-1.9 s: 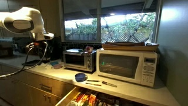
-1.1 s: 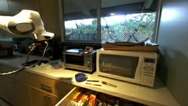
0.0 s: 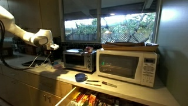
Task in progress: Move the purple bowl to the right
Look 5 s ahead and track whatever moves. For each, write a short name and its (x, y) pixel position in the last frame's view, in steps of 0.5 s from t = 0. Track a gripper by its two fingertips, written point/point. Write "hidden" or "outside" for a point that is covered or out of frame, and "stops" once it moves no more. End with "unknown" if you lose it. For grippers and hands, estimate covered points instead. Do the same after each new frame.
gripper: (53, 64)/(52, 60) (51, 71)/(51, 67) (52, 69)/(52, 66) (56, 67)/(55, 63) (57, 68)/(57, 66) (58, 69)/(57, 66) (58, 68)/(58, 67) (57, 68)/(57, 68) (55, 67)/(55, 66) (53, 68)/(53, 68) (54, 68)/(54, 68)

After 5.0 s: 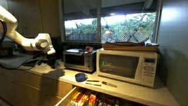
light purple bowl: (58, 66) (67, 63) (69, 62) (79, 60) (94, 63) (104, 71) (121, 79) (123, 80) (124, 83) (126, 86) (127, 86)
gripper: (54, 68)/(54, 68) (63, 66)/(63, 66) (64, 66)/(64, 66) (75, 63)/(75, 63) (87, 67)/(87, 66) (97, 75)/(98, 74) (113, 83)/(114, 83) (115, 83)/(116, 83) (120, 92)/(120, 91) (120, 91)/(120, 91) (122, 90)/(123, 89)

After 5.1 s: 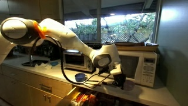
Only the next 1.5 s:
gripper: (122, 89)/(123, 89) (122, 92)/(123, 91) (117, 87)/(122, 82) (112, 86)/(115, 78)

